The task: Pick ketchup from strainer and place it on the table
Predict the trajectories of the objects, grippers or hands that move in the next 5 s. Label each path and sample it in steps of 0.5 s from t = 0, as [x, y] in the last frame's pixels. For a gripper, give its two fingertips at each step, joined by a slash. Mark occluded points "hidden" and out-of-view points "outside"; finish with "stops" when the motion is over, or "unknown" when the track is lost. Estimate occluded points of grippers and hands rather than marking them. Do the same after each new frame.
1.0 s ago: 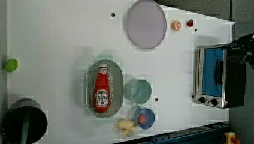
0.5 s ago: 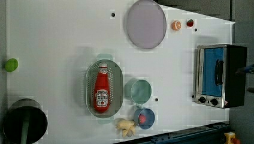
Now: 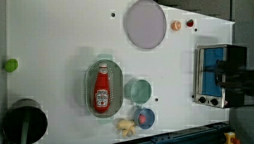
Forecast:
red ketchup bottle: [102, 89] [102, 89] [102, 89] [102, 89] [102, 89] [102, 88] [101, 86] [109, 82] [121, 79] [155, 62] [193, 44]
black robot gripper: [203, 70]/[220, 85] [147, 97]/[163, 106] [110, 105]/[126, 110] [99, 103]/[115, 106] [95, 102]/[112, 104] [93, 100]/[111, 101] [93, 97]/[109, 98] [98, 93]/[116, 95] [106, 90]/[127, 94] [140, 72]/[160, 77] [179, 52]/[198, 57]

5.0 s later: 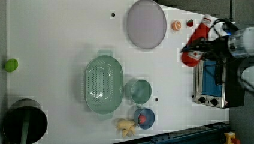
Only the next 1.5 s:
red ketchup bottle: [196, 43] [206, 47] [186, 60] [169, 67]
black robot gripper: [182, 51]/[201, 56] [192, 53]/[210, 59] [175, 66]/[190, 71] [164, 69]/[177, 76]

